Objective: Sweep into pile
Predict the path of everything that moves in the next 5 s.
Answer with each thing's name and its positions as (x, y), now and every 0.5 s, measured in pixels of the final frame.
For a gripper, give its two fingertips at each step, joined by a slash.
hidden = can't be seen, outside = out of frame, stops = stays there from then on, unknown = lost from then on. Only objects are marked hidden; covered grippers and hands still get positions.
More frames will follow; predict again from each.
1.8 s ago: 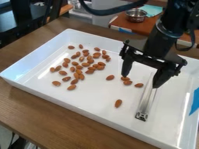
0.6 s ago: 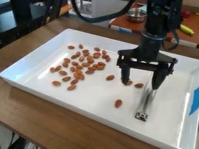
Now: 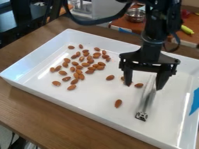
silver metal bar: (148, 96) (147, 95) (141, 90) (136, 86) (121, 79) (93, 67) (64, 56) (84, 58) (103, 60) (123, 74) (130, 94)
brown almonds: (86, 68) (86, 68) (86, 68) (86, 68) (82, 66) (72, 62) (62, 58) (61, 58) stops
black robot gripper: (128, 86)/(158, 90) (129, 91)/(158, 95) (128, 88)/(151, 91) (127, 85)/(144, 88) (116, 79)/(128, 81) (88, 67)/(100, 70) (60, 54)/(71, 58) (79, 57)/(91, 59) (97, 59)/(111, 61) (117, 72)/(132, 74) (124, 90)/(139, 93)

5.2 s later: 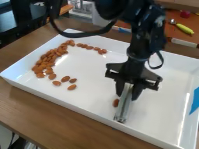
silver metal bar: (125, 100) (95, 86) (65, 72) (61, 61) (87, 55) (117, 60) (136, 73) (120, 65) (97, 55) (78, 47) (70, 41)
brown almonds: (60, 58) (58, 58) (57, 58) (54, 58) (53, 59) (53, 59) (53, 59) (54, 58) (57, 56) (58, 54) (59, 53)
white rectangular tray: (109, 81) (109, 81) (109, 81) (109, 81) (109, 81) (109, 81) (109, 81) (109, 80) (111, 78) (113, 77) (113, 77)
black robot gripper: (119, 96)/(134, 100) (91, 83)/(104, 87) (64, 69)/(74, 74) (60, 58)/(71, 63) (83, 53)/(95, 55) (112, 58)/(125, 60) (131, 68)/(144, 72) (114, 63)/(126, 66) (92, 55)/(103, 58) (73, 46)/(84, 49) (66, 41)/(78, 43)

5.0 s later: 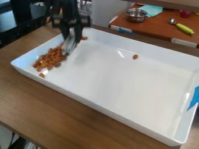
silver metal bar: (70, 41) (99, 36) (129, 54) (145, 67) (148, 70) (133, 67) (106, 64) (79, 61) (77, 59) (114, 61) (151, 63)
brown almonds: (59, 53) (59, 53) (59, 53) (59, 53) (60, 53) (60, 53) (58, 55) (55, 56) stops
black robot gripper: (66, 41)/(78, 43) (94, 37)/(106, 38) (123, 53)/(137, 55) (139, 65)/(152, 68) (141, 68)/(154, 71) (126, 66)/(139, 68) (100, 63)/(113, 65) (74, 60)/(86, 62) (73, 58)/(85, 60) (108, 60)/(121, 62) (143, 61)/(158, 63)

